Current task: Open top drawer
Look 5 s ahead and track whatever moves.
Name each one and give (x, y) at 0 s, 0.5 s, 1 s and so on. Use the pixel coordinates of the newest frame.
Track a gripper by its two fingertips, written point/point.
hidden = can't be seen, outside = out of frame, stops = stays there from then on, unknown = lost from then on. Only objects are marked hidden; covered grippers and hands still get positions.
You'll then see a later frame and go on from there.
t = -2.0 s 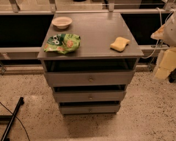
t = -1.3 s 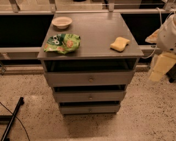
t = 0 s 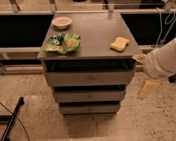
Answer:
robot gripper with yellow fingers: (133, 57)/(140, 99) (125, 62)/(132, 101) (121, 66)/(130, 102) (117, 69)/(126, 105) (115, 70)/(124, 104) (114, 69)/(123, 101) (113, 67)/(122, 98) (114, 65)/(120, 93) (114, 65)/(118, 89) (115, 66)/(117, 87) (115, 68)/(116, 84)

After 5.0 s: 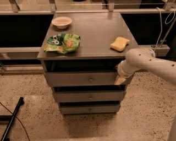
grey wooden drawer with knob: (90, 74) (90, 74) (90, 76) (90, 78) (90, 79) (90, 80) (90, 80) (90, 81) (91, 83) (91, 86) (91, 89)
robot gripper with yellow fingers: (115, 68)/(116, 84) (115, 69)/(115, 82) (115, 71)/(115, 81) (116, 76)/(118, 92) (116, 75)/(120, 100) (116, 73)/(121, 102) (115, 77)/(120, 102) (114, 79)/(119, 101) (114, 85)/(118, 101) (116, 90)/(119, 103) (117, 92)/(124, 112)

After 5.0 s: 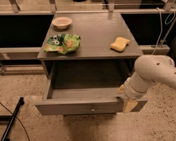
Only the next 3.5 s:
grey wooden drawer with knob: (91, 89) (91, 89) (91, 89) (91, 89) (91, 89) (91, 90) (92, 94) (92, 94)
robot gripper with yellow fingers: (117, 92)/(124, 112) (111, 86)/(117, 103) (104, 86)/(107, 93) (99, 88)/(100, 90) (98, 93)/(100, 95) (99, 98)/(101, 99) (99, 103)/(101, 105) (100, 101)/(101, 105)

